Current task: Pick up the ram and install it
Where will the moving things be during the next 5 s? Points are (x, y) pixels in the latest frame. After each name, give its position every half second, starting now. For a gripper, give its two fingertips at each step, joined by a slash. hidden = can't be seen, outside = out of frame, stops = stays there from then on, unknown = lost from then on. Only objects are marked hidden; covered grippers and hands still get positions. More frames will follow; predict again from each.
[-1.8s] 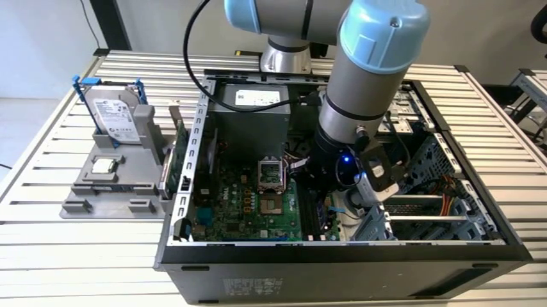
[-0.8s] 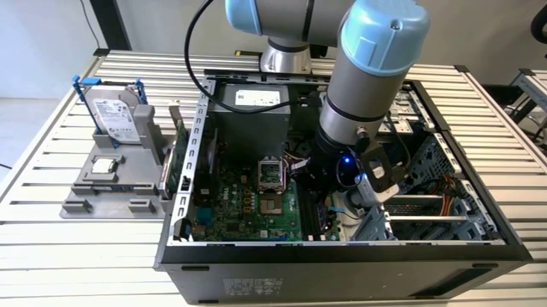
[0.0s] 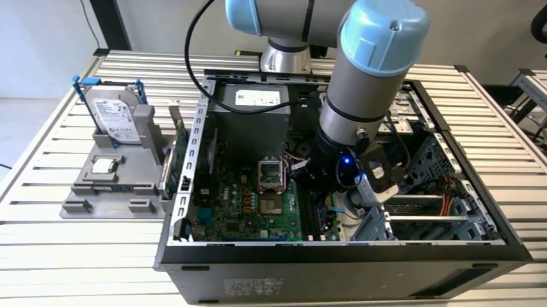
gripper: (319, 199)/(319, 199) (319, 199)/(319, 199) (318, 200)/(318, 200) (318, 201)/(318, 201) (318, 201)/(318, 201) (318, 201)/(318, 201) (343, 197)/(296, 197) (345, 192)/(298, 191) (349, 184)/(300, 183) (352, 178)/(302, 176) (325, 181)/(325, 181)

